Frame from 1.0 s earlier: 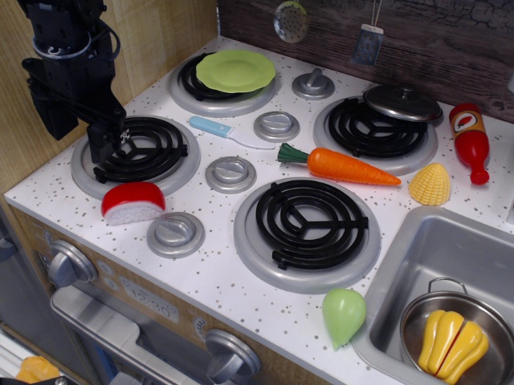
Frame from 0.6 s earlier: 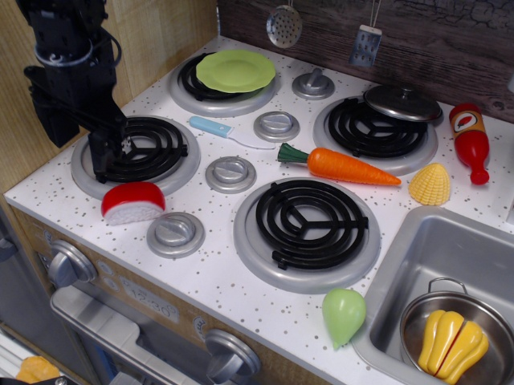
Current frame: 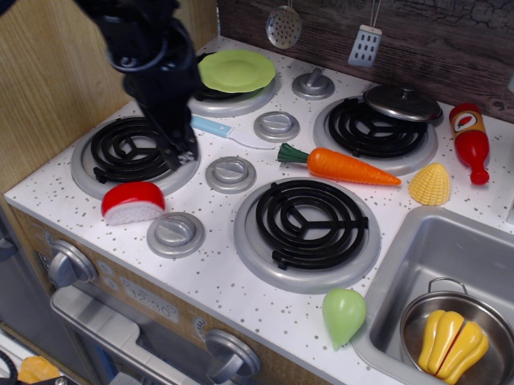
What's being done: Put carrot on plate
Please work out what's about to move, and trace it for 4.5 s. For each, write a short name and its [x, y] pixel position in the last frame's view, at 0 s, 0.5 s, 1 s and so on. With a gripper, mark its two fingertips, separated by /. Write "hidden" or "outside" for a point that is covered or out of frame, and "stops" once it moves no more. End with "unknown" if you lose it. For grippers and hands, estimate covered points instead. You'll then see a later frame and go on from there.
orange toy carrot: [338, 165] [338, 165] [338, 165] [338, 163] [338, 158] [329, 150] [316, 140] [277, 69] [227, 41] [207, 29]
black robot gripper: [181, 166]/[165, 136] [248, 164]/[251, 127] [295, 176]/[309, 136] [308, 175]/[320, 140] [316, 174]/[326, 145] [313, 171]/[320, 145] [304, 162]/[310, 138] [273, 92]/[279, 70] [234, 65]/[227, 45] [218, 55]/[209, 35]

